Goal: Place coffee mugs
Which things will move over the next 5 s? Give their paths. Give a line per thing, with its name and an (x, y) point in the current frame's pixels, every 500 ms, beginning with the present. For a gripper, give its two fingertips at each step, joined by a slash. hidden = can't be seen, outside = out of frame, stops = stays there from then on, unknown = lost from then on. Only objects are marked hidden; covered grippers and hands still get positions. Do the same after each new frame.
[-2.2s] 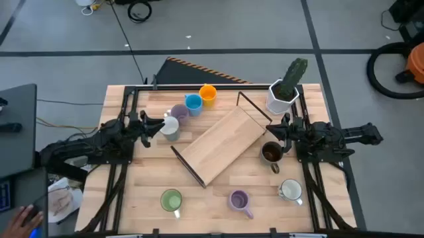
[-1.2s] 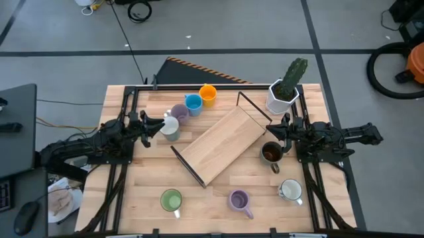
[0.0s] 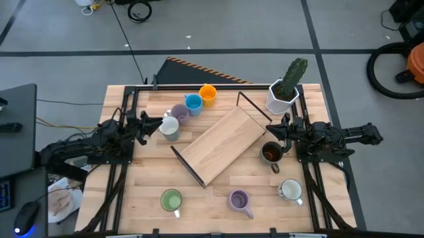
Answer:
robot's left gripper: (163, 119)/(163, 122) (165, 118)/(166, 120) (167, 120)/(169, 123) (169, 119)/(174, 125) (175, 124)/(180, 130) (173, 128)/(177, 134) (171, 129)/(175, 135) (174, 126)/(177, 133) (173, 131)/(178, 137) (173, 134)/(177, 140) (174, 138)/(175, 139)
robot's right gripper: (266, 127)/(266, 127) (267, 125)/(267, 125) (267, 128)/(267, 128) (267, 127)/(267, 127) (258, 129)/(259, 125) (251, 134)/(251, 129) (248, 140)/(247, 135) stops

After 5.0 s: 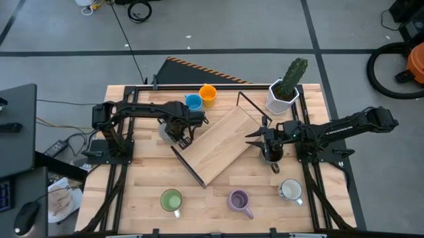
white and grey-green mug: (169, 130) (172, 131) (181, 129) (209, 120) (232, 115) (235, 113) (237, 112) (234, 112) (230, 112) (229, 112) hidden
robot's left gripper: (174, 138)/(175, 139) (174, 139)/(175, 140) (189, 136)/(190, 137) (220, 125)/(221, 126) (234, 119)/(234, 120) (239, 114)/(239, 115) (234, 118)/(235, 119) (231, 121)/(232, 122) (231, 121)/(232, 122) (233, 120)/(234, 122) (234, 120)/(236, 124)
robot's right gripper: (245, 142)/(245, 137) (245, 141)/(245, 137) (245, 142)/(245, 138) (249, 134)/(249, 129) (257, 137)/(257, 132) stops

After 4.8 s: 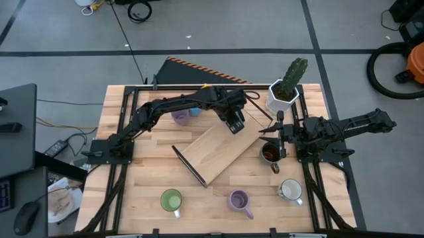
robot's left gripper: (233, 120)/(236, 123) (237, 119)/(239, 123) (241, 115)/(243, 119) (243, 112)/(244, 117) (240, 111)/(241, 115) (224, 108)/(226, 113) (215, 97)/(217, 101) (211, 92)/(213, 96) (211, 95)/(213, 99) (210, 96)/(212, 100) (210, 102)/(212, 104)

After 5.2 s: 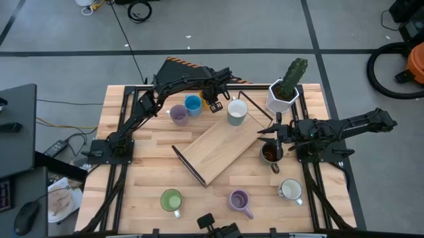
yellow mug: (208, 99) (207, 92) (206, 95) (210, 110) (215, 118) (218, 120) (220, 122) stops
robot's left gripper: (211, 103)/(211, 104) (212, 97)/(213, 98) (213, 93)/(214, 94) (212, 115)/(213, 116) (221, 129)/(222, 130) (225, 131)/(226, 132) (225, 128)/(226, 129) (226, 129)/(227, 130) (228, 127)/(230, 131) (230, 124)/(232, 128) (214, 113)/(216, 117)

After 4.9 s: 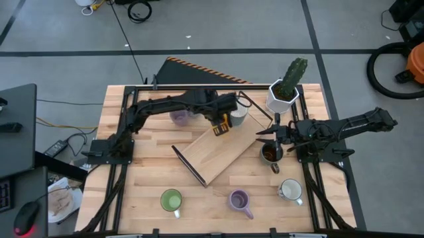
blue mug: (193, 106) (193, 106) (193, 106) (193, 106) (193, 101) (193, 97) (197, 105) (199, 118) (202, 132) (204, 134) (206, 134)
robot's left gripper: (218, 115)/(220, 119) (204, 108)/(205, 111) (199, 105)/(202, 108) (196, 108)/(200, 112) (200, 108)/(200, 109) (198, 99)/(199, 100) (204, 114)/(205, 115) (206, 139)/(207, 140) (208, 144)/(209, 145) (212, 140)/(213, 141) (214, 139)/(214, 140)

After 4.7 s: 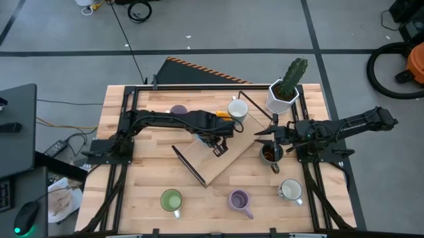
robot's left gripper: (213, 139)/(214, 140) (213, 139)/(214, 140) (213, 139)/(215, 141) (216, 136)/(219, 141) (216, 133)/(219, 137) (212, 125)/(215, 129) (205, 120)/(208, 125) (190, 113)/(192, 115) (183, 115)/(187, 119) (184, 119)/(186, 120) (185, 120)/(185, 121)

